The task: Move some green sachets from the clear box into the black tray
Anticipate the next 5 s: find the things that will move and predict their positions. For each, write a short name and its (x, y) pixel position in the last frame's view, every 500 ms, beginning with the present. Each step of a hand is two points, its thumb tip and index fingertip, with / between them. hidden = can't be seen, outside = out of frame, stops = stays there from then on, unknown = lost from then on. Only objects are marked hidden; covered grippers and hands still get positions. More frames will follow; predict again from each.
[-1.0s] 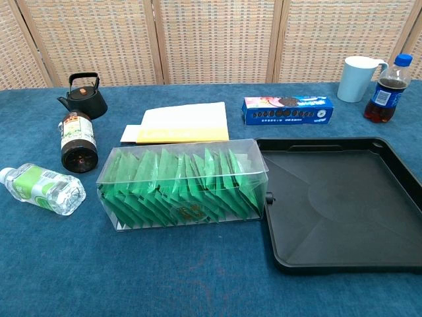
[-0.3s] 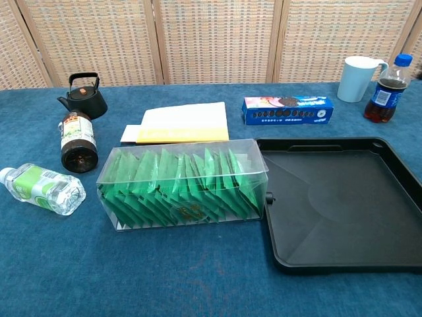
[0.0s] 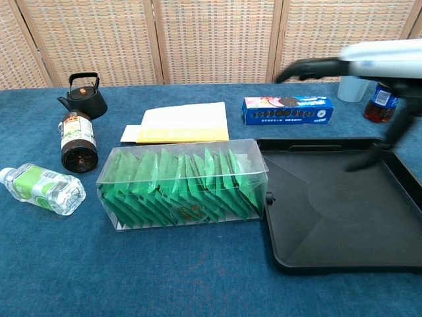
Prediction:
clear plastic box with hinged lid: (183, 184) (183, 184) (183, 184) (180, 180) (177, 168) (177, 159) (179, 166) stops
five-fingered robot hand: (347, 169)/(276, 81) (208, 192)/(158, 120) (193, 183)/(153, 122) (190, 167)/(160, 124) (187, 120)/(168, 100) (197, 99)/(181, 78) (188, 123)/(162, 91) (198, 163)/(162, 140) (203, 176)/(169, 158) (206, 180)/(178, 166) (205, 179)/(185, 173)

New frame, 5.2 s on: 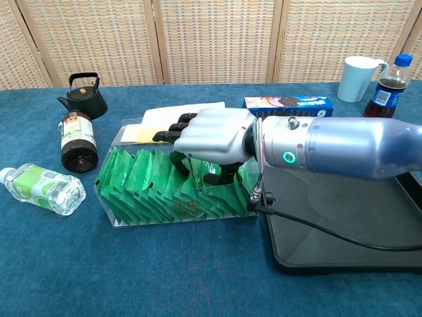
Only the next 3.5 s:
green tea sachet: (191, 187) (193, 189) (188, 176) (177, 142) (189, 102) (263, 91) (328, 138) (325, 176)
green tea sachet: (198, 187) (200, 189) (194, 178) (182, 147) (194, 108) (267, 98) (339, 150) (350, 194)
green tea sachet: (204, 187) (205, 189) (200, 180) (187, 150) (198, 113) (270, 102) (346, 160) (362, 211)
green tea sachet: (181, 186) (183, 186) (174, 176) (165, 173) (175, 176) (196, 181) stops
five-fingered robot hand: (204, 178)/(187, 175) (206, 183)/(198, 180) (197, 165)/(190, 161) (196, 131)/(189, 125) (218, 91)/(211, 84) (296, 83)/(287, 75) (380, 105)/(345, 68) (404, 100)/(333, 18)

